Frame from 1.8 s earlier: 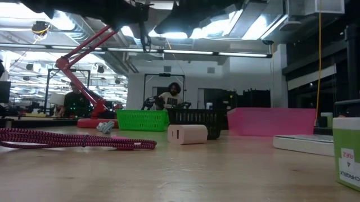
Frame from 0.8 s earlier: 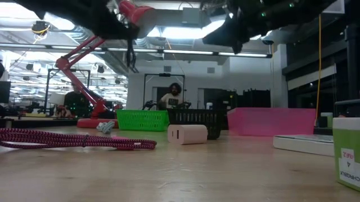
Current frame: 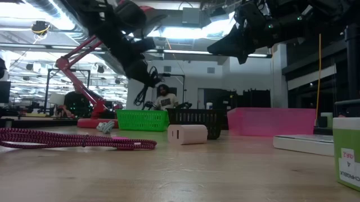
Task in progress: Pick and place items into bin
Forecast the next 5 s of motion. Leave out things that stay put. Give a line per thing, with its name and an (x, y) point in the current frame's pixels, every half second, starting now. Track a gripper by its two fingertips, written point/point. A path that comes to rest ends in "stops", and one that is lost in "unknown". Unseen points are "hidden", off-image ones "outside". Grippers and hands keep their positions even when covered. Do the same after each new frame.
black coiled cable: (147, 86) (146, 95) (146, 96) (145, 102) (142, 108) hidden hidden hidden hidden hidden hidden
robot's left gripper: (152, 86)/(153, 86) (152, 95)/(152, 96) (151, 95)/(151, 97) (147, 98)/(147, 101) (141, 101)/(141, 104) (144, 101)/(144, 104) (141, 96)/(140, 100) (123, 84)/(121, 84) (111, 113)/(104, 116) (106, 131)/(97, 134) (102, 133)/(100, 134)

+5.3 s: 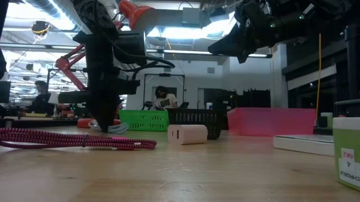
pale blue coiled cable: (109, 127) (109, 104) (126, 48) (131, 52) (136, 57) (141, 69) (145, 90) (145, 99) (143, 101) hidden hidden
robot's left gripper: (102, 133)/(100, 134) (109, 106)/(107, 107) (126, 52)/(125, 51) (138, 47)/(137, 46) (140, 57)/(140, 56) (142, 77)/(142, 77) (145, 95)/(144, 96) (144, 101)/(143, 102) (144, 101)/(144, 102) (148, 73)/(148, 73) (137, 45)/(137, 45)
robot's right gripper: (209, 50)/(209, 50) (209, 50)/(209, 50) (209, 50)/(209, 50) (209, 51)/(209, 51) (209, 51)/(209, 51) (209, 51)/(209, 51) (209, 50)/(209, 50) (209, 50)/(209, 50) (209, 50)/(209, 50) (209, 51)/(209, 51) (218, 56)/(218, 56)

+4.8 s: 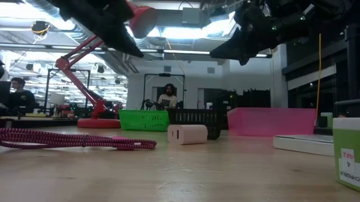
green charger block: (353, 153) (353, 153) (353, 153) (353, 153) (353, 153) (353, 153) (353, 153) (354, 152) (355, 149) (330, 48) hidden
robot's left gripper: (142, 56)/(141, 56) (130, 37)/(130, 37) (128, 33)/(128, 33) (127, 31)/(127, 31) (127, 32)/(127, 32) (127, 33)/(127, 33) (126, 35)/(126, 35) stops
robot's right gripper: (210, 54)/(210, 54) (234, 54)/(234, 54) (288, 33)/(288, 33) outside outside outside/(353, 113) outside/(353, 150) outside/(338, 175) outside outside/(332, 56) outside

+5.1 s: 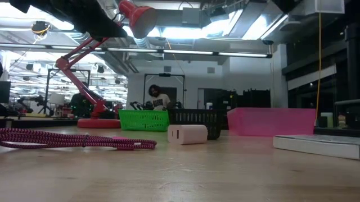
green charger block: hidden (239, 14) (211, 41) (203, 62) (198, 89) (195, 110) hidden hidden hidden hidden hidden
robot's right gripper: outside (235, 9)/(230, 21) (206, 48)/(207, 53) (200, 62)/(202, 65) (195, 92)/(197, 94) (193, 114)/(195, 114) (192, 118)/(194, 118) (191, 117)/(194, 117) (190, 115)/(193, 115) (187, 80)/(189, 82) (209, 54)/(209, 54)

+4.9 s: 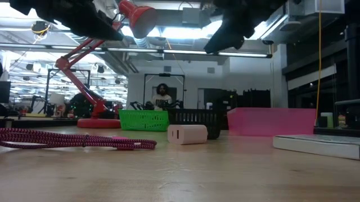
flat white and green Acer box: (325, 145) (325, 145) (325, 145) (325, 145) (325, 145) (313, 145) (291, 143) (285, 143) stops
robot's left gripper: (121, 39)/(121, 39) (140, 50)/(140, 50) (193, 43)/(193, 43) (238, 68)/(238, 68) (246, 66)/(246, 66) (239, 73)/(239, 73) (223, 87)/(223, 87) (228, 83)/(228, 83) (236, 102)/(236, 102) (233, 122)/(233, 122) (233, 122)/(233, 122)
robot's right gripper: (206, 50)/(206, 52) (236, 64)/(236, 64) (262, 69)/(262, 69) (311, 94)/(311, 94) (343, 116)/(343, 116) (330, 142)/(330, 142) (302, 137)/(302, 137) (288, 120)/(288, 120) (285, 96)/(285, 96) stops

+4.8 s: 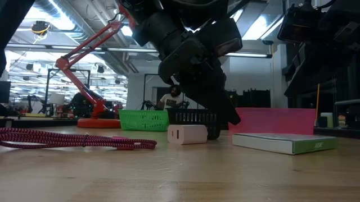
flat white and green Acer box: (285, 143) (285, 143) (285, 143) (285, 143) (283, 141) (281, 138) (279, 137) (277, 137) (275, 136) (274, 134) (268, 133)
robot's left gripper: (235, 121)/(235, 121) (232, 108)/(232, 108) (231, 109)/(231, 109) (223, 115)/(223, 115) (219, 116)/(219, 116) (219, 110)/(219, 110) (221, 89)/(220, 90) (233, 69)/(229, 74) (245, 57)/(243, 65) (237, 77)/(233, 91) (229, 107)/(224, 124)
robot's right gripper: (287, 97)/(287, 97) (281, 111)/(281, 111) (278, 129)/(278, 129) (275, 129)/(275, 129) (277, 137)/(277, 137) (277, 140)/(277, 140) (279, 141)/(279, 141) (280, 141)/(280, 141) (282, 143)/(282, 143) (290, 145)/(290, 145) (281, 151)/(281, 151)

